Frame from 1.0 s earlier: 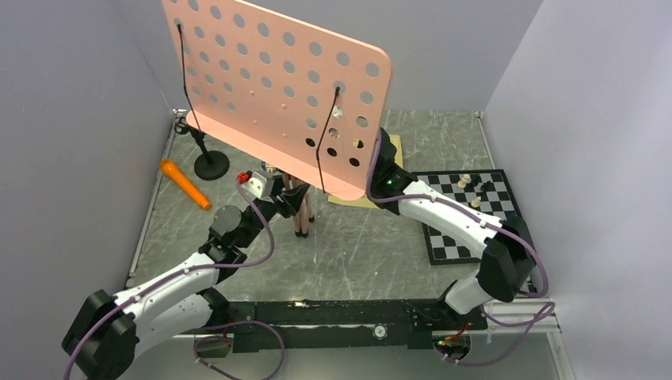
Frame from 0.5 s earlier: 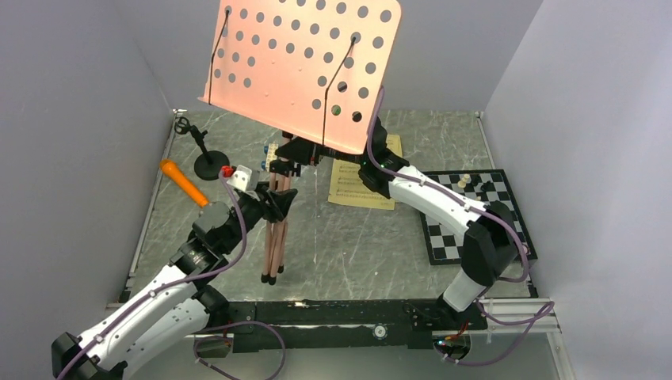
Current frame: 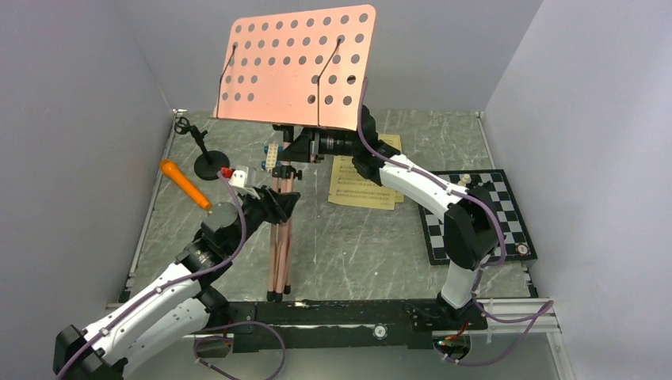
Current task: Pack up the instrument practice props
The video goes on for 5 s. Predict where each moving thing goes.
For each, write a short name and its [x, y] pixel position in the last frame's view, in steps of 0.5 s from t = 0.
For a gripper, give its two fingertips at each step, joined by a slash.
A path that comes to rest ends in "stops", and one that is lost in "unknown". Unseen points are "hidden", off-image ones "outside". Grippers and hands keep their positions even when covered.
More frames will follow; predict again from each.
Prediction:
pink perforated music stand: [292, 115] [295, 129] [294, 141] [293, 151] [290, 159] [288, 166] [287, 172] [289, 175] stops
robot's left gripper: [284, 189]/[297, 192] [294, 201]/[307, 202] [294, 210]/[306, 208] [293, 211]/[305, 208] [295, 217]/[307, 212] [287, 219]/[300, 214] [287, 220]/[300, 216] [289, 219]/[302, 216] [285, 217]/[306, 212] [270, 215]/[297, 211] [256, 226]/[284, 218]
robot's right gripper: [277, 157]/[279, 157] [286, 170]/[288, 170] [286, 180]/[288, 180] [286, 182]/[289, 183] [290, 189]/[293, 191] [297, 186]/[304, 193] [309, 184]/[317, 191] [331, 195]/[344, 198] [344, 199]/[359, 198] [355, 207]/[373, 204] [364, 201]/[387, 200]

